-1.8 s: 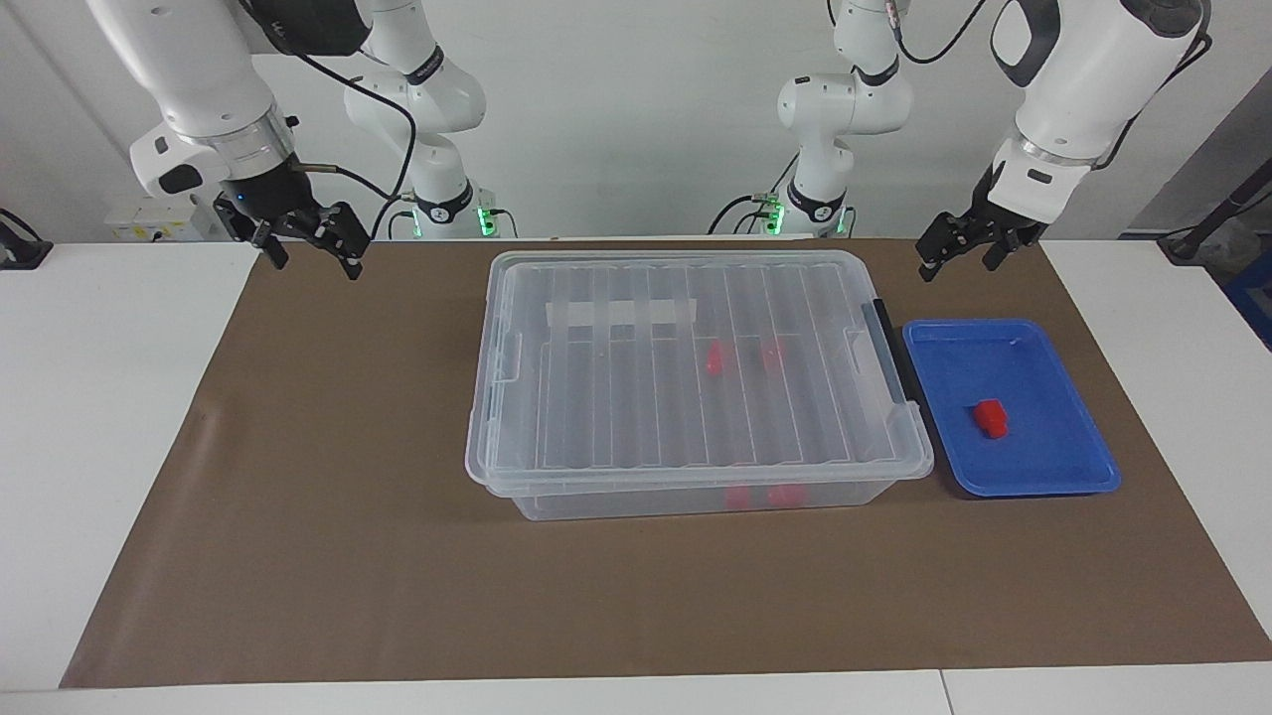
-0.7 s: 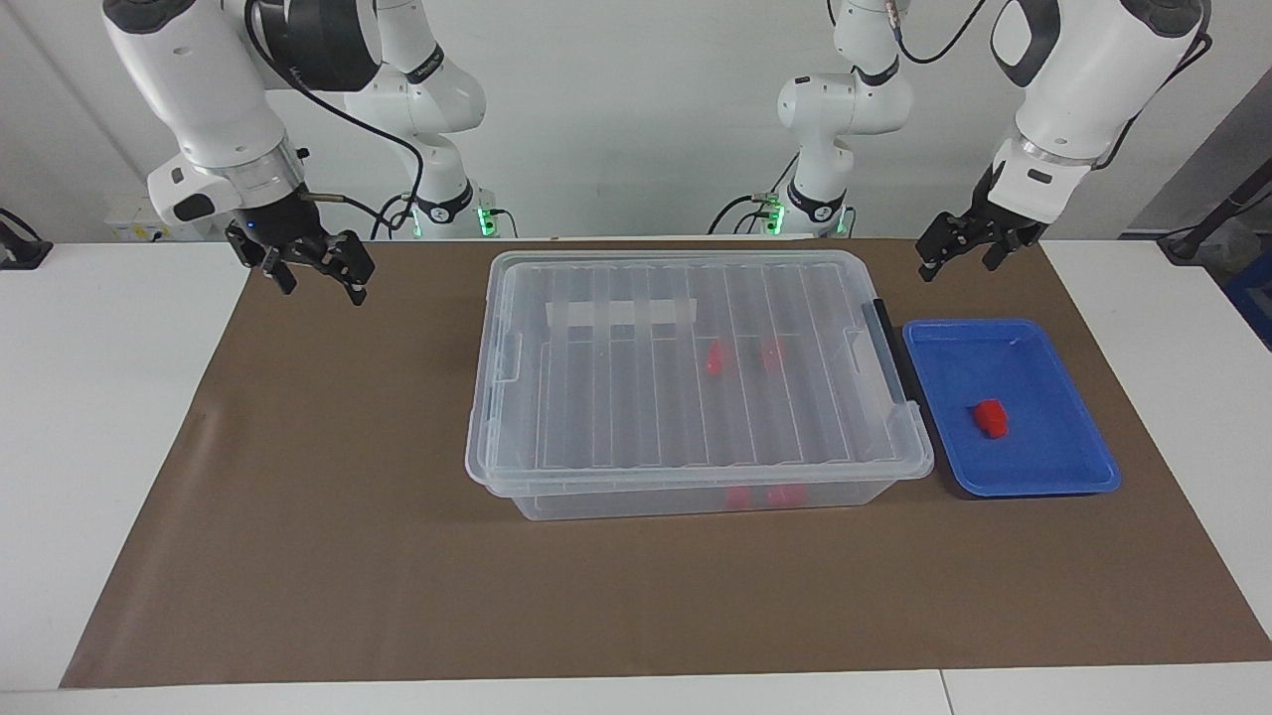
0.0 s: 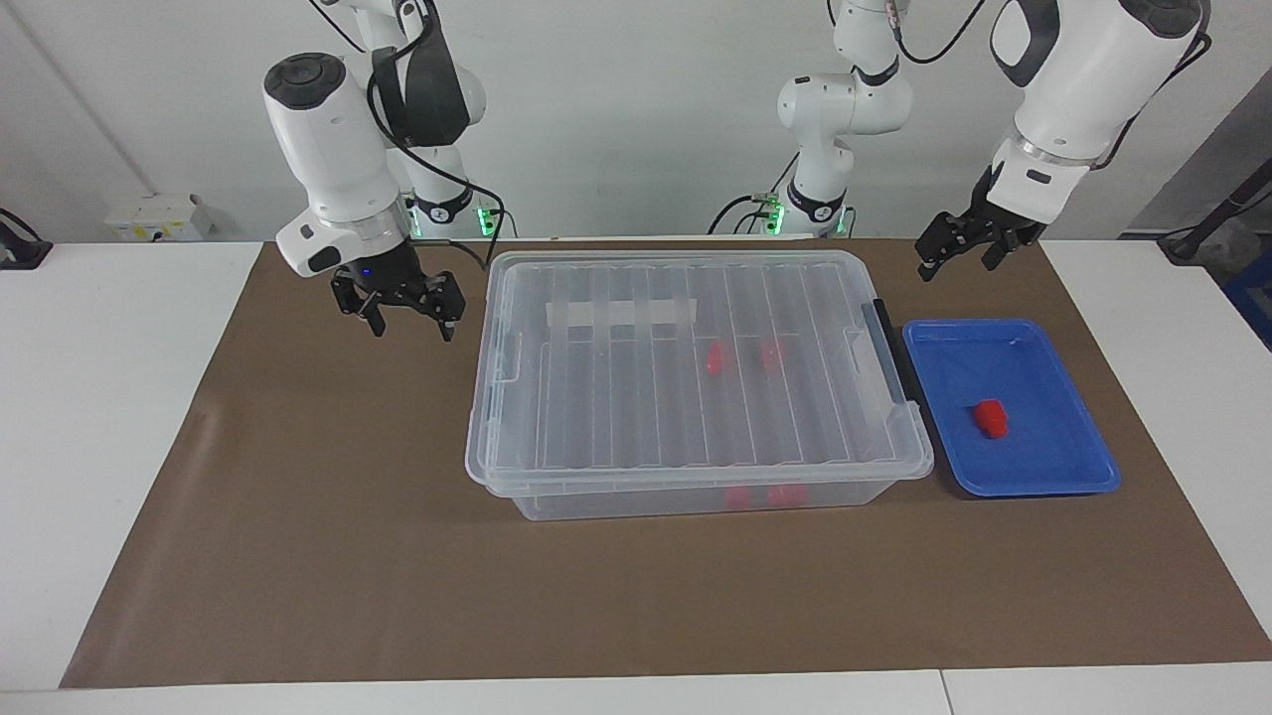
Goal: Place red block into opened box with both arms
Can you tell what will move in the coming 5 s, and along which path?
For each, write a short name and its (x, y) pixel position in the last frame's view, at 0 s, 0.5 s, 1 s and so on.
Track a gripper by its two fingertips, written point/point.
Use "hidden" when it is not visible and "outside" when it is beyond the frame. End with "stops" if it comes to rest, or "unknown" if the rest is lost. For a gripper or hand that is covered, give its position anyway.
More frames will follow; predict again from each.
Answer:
clear plastic lid: (686, 362) (686, 362) (686, 362) (684, 362) (667, 362) (610, 362) (561, 363) (535, 363) (526, 363) (518, 363) (515, 363)
robot's left gripper: (930, 275)/(988, 264) (943, 276)/(1000, 265) (995, 304)/(1052, 295) (993, 318)/(1051, 313) (998, 336)/(1061, 340) (990, 381)/(1047, 381) (984, 394)/(1036, 387) (967, 431)/(1017, 424) (970, 426)/(1023, 426) (988, 418)/(1042, 419) (987, 421)/(1031, 422)
robot's right gripper: (383, 332)/(446, 336) (425, 346)/(487, 348) (441, 348)/(501, 349) (440, 348)/(500, 350) (414, 350)/(473, 352) (354, 349)/(412, 353) (307, 348)/(365, 352) (282, 346)/(340, 351) (278, 345)/(336, 350) (269, 343)/(327, 349) (258, 342)/(317, 349)

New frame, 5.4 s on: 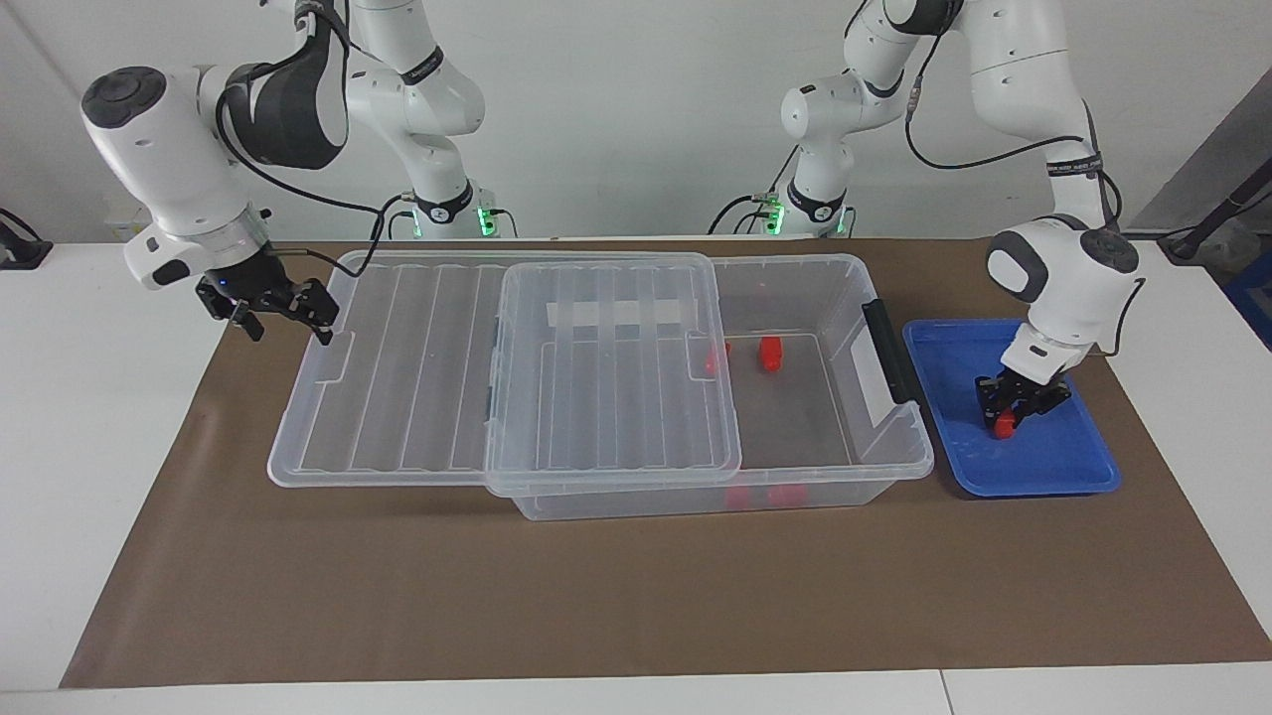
red block: (1002, 421) (1031, 383) (932, 350) (849, 368) (825, 395) (804, 411) (791, 421) stops
robot's left gripper: (993, 425)/(1013, 426) (1021, 388)/(1041, 388) (924, 347)/(945, 342) (831, 376)/(847, 368) (819, 406)/(834, 399) (795, 417)/(812, 411) (782, 430)/(800, 426) (780, 430)/(808, 424) (773, 424)/(821, 413) (785, 393)/(835, 381) (812, 352)/(868, 340)
robot's right gripper: (262, 335)/(326, 339) (286, 300)/(356, 303) (271, 273)/(346, 277) (271, 272)/(343, 277) (273, 271)/(345, 277) (273, 263)/(344, 269) (274, 261)/(345, 266) (275, 261)/(345, 266) (275, 262)/(346, 267) (278, 272)/(348, 278) (271, 296)/(320, 301)

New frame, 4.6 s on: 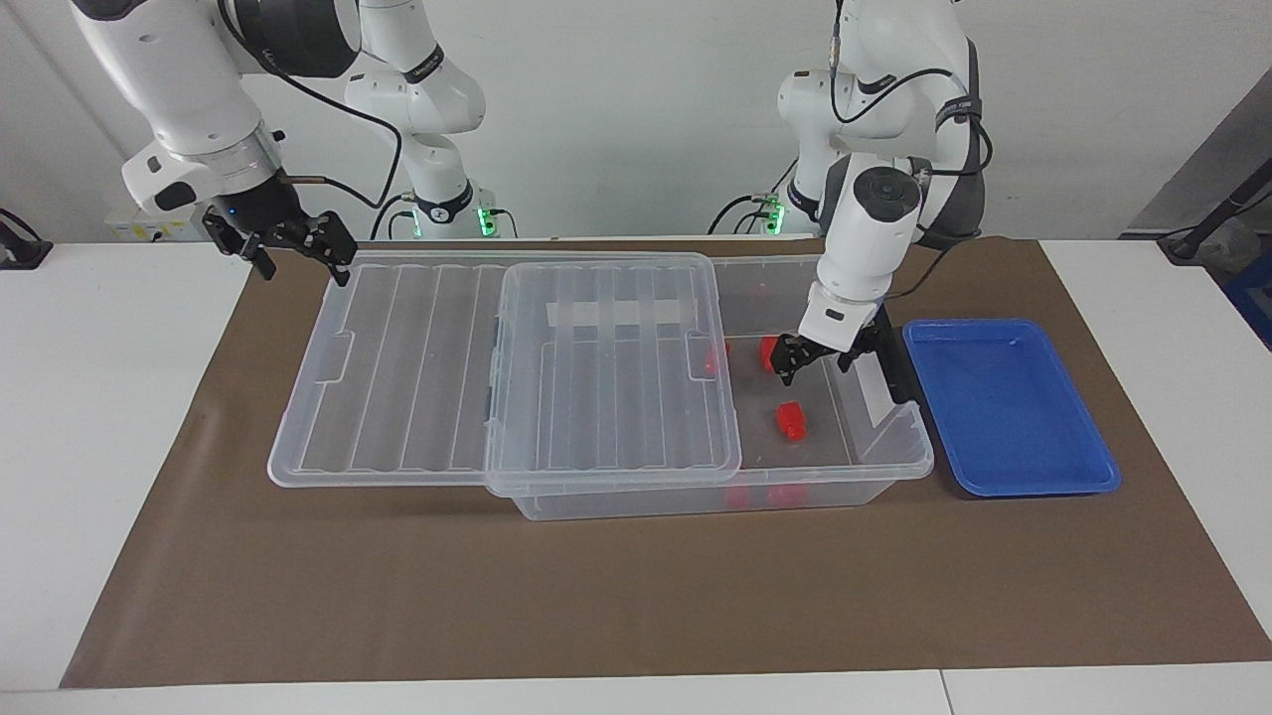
clear plastic lid: (515, 363) (515, 363) (515, 363) (515, 363) (515, 363) (517, 363) (564, 363) (619, 362) (664, 362) (677, 362) (682, 362)
robot's left gripper: (789, 382)/(841, 369) (838, 345)/(896, 334) (975, 306)/(1039, 303) (976, 305)/(1041, 304) (949, 273)/(1014, 278) (928, 291)/(991, 296) (907, 285)/(972, 291) (916, 279)/(982, 281) (912, 277)/(978, 280) (923, 278)/(988, 279) (934, 278)/(998, 278)
robot's right gripper: (274, 274)/(342, 280) (268, 306)/(303, 310) (253, 337)/(254, 337) (250, 369)/(250, 369) (275, 374)/(276, 374) (301, 372)/(302, 372) (352, 366)/(352, 366) (411, 358)/(412, 358) (458, 349)/(459, 349) (474, 345)/(475, 345) (473, 344)/(473, 344)

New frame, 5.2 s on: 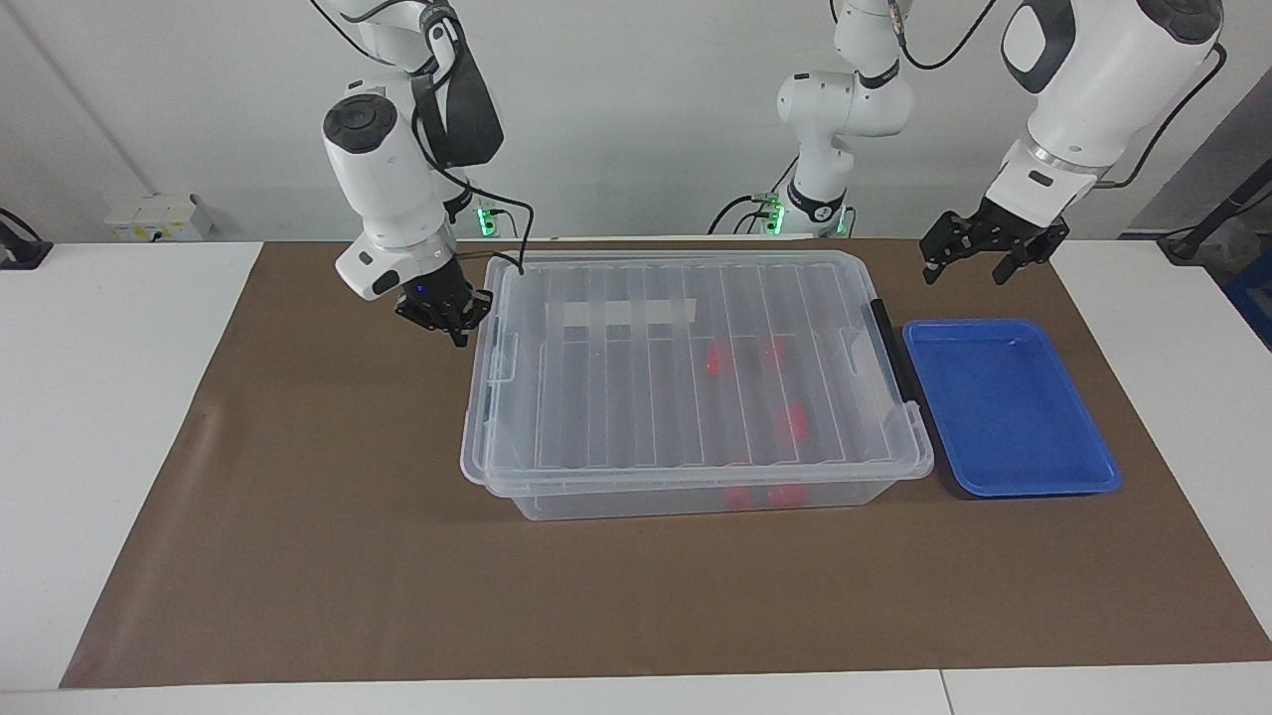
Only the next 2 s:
robot's right gripper: (461, 342)/(462, 342) (381, 334)/(398, 336) (318, 299)/(382, 306) (284, 261)/(354, 272) (296, 256)/(366, 267)

